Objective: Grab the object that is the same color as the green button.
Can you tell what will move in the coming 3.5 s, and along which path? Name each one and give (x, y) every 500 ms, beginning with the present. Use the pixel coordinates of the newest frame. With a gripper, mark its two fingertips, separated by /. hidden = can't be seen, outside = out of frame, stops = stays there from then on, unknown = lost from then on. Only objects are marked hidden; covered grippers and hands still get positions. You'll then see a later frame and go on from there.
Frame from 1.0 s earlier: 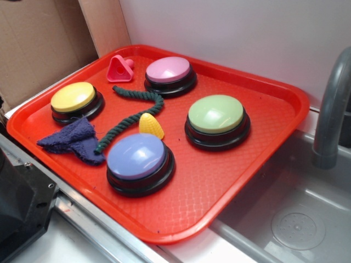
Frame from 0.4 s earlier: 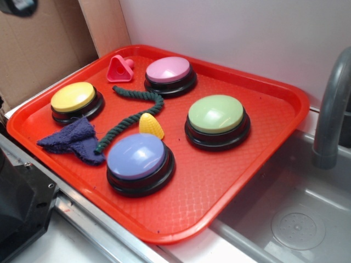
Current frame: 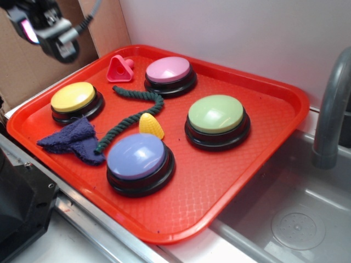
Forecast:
dark green rope: (137, 114) (137, 114) (137, 114) (137, 114) (137, 115) (132, 118) (112, 122) (104, 88)
yellow toy corn: (151, 127) (151, 127) (156, 126) (168, 125) (202, 109) (252, 93) (250, 91) (250, 91)
robot's right gripper: (43, 43)/(69, 55) (77, 83)/(104, 98) (99, 101)/(125, 118) (116, 106)/(141, 124) (128, 111)/(153, 128) (134, 115)/(150, 126) (122, 113)/(132, 118) (104, 60)/(114, 62)

